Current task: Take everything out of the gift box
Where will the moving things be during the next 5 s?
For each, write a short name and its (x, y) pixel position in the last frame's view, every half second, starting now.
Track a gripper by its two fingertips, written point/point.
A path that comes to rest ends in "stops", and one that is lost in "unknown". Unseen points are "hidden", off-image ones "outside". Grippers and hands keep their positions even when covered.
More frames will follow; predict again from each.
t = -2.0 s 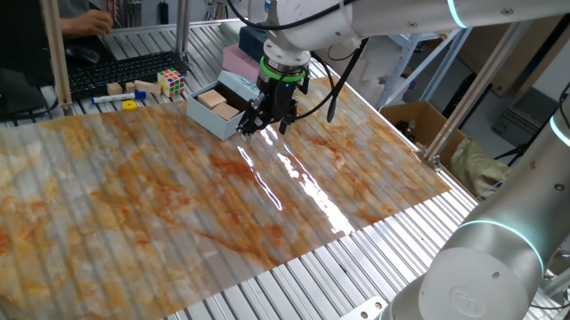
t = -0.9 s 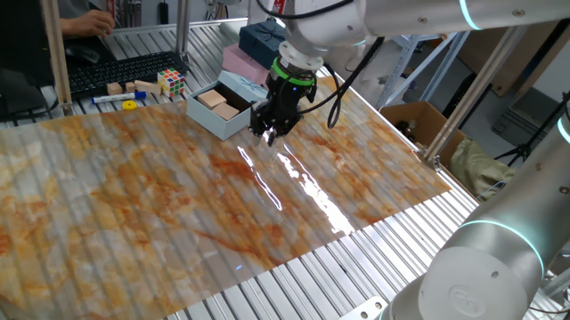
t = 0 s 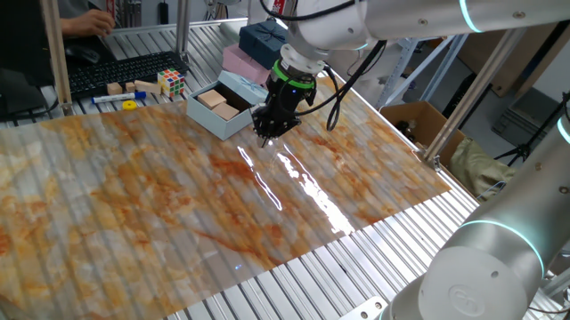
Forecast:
gripper: (259, 146)/(259, 146) (258, 147)/(258, 147) (256, 148)/(256, 148) (248, 145)/(248, 145) (242, 138)/(242, 138) (239, 133)/(239, 133) (238, 126)/(238, 126) (237, 121)/(237, 121) stops

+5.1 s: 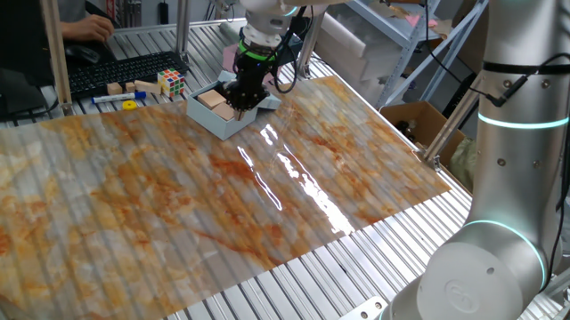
gripper: (236, 120)/(236, 120) (237, 121)/(237, 121) (232, 116)/(232, 116) (227, 110)/(227, 110) (220, 109)/(226, 108) (213, 107)/(230, 102) (210, 106)/(231, 97) (211, 105)/(231, 96) (212, 107)/(232, 98) (213, 109)/(233, 101) (213, 112)/(232, 103)

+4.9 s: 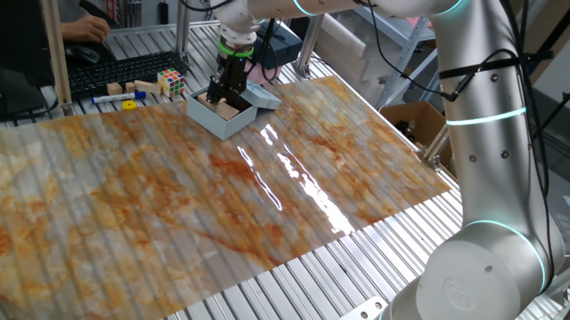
wooden cube: (225, 116) (225, 116) (225, 116) (225, 116) (226, 117) (226, 118) (226, 118) (227, 114) (227, 107) (224, 102) (217, 100)
gripper: (213, 112)/(232, 103) (213, 114)/(232, 105) (213, 114)/(232, 106) (213, 115)/(232, 107) (213, 118)/(233, 109) (215, 118)/(230, 112) (216, 118)/(230, 112) (217, 113)/(231, 107) (216, 105)/(231, 99) (212, 98)/(229, 93) (201, 98)/(220, 95)

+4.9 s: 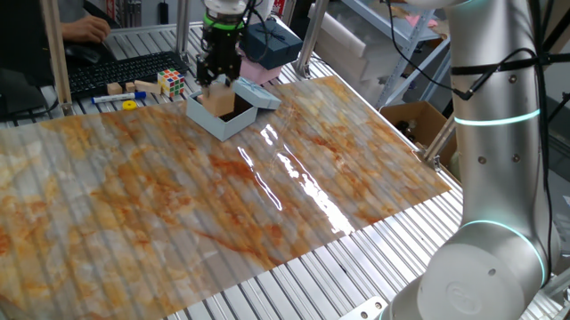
wooden cube: (219, 100) (209, 104) (200, 115) (191, 127) (187, 133) stops
gripper: (207, 97)/(225, 93) (192, 103)/(212, 101) (180, 115)/(201, 113) (177, 124)/(197, 121) (176, 129)/(195, 126) (176, 130)/(195, 127) (174, 130)/(197, 127) (167, 122)/(203, 118) (175, 116)/(203, 110) (182, 103)/(208, 96) (191, 96)/(212, 89)

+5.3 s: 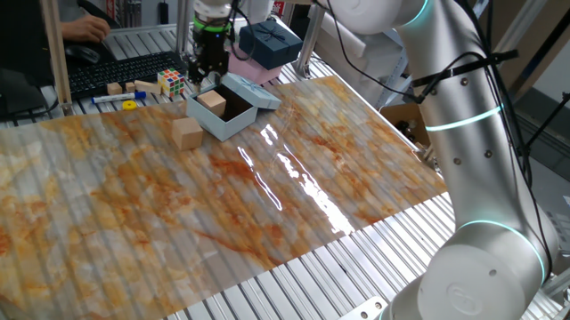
wooden cube: (212, 104) (212, 104) (212, 104) (212, 104) (212, 104) (212, 104) (212, 104) (213, 99) (216, 95) (211, 92) (203, 102)
gripper: (198, 93)/(215, 87) (200, 96)/(221, 87) (200, 99)/(221, 91) (200, 103)/(221, 95) (200, 108)/(220, 99) (202, 110)/(218, 102) (203, 108)/(218, 101) (205, 101)/(219, 94) (208, 97)/(223, 90) (200, 94)/(218, 88) (193, 103)/(213, 98)

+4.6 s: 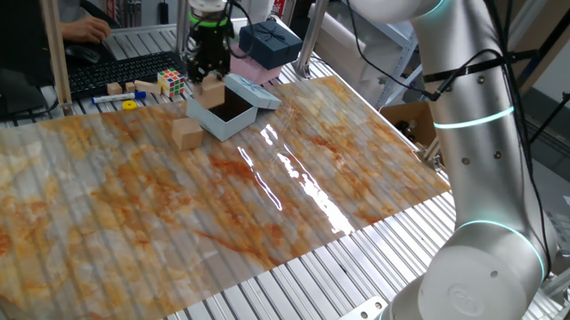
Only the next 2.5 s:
wooden cube: (209, 92) (201, 104) (204, 116) (208, 131) (211, 144) (210, 148)
gripper: (197, 96)/(216, 90) (189, 106)/(210, 101) (196, 123)/(217, 118) (200, 136)/(221, 132) (199, 145)/(220, 142) (198, 153)/(218, 149)

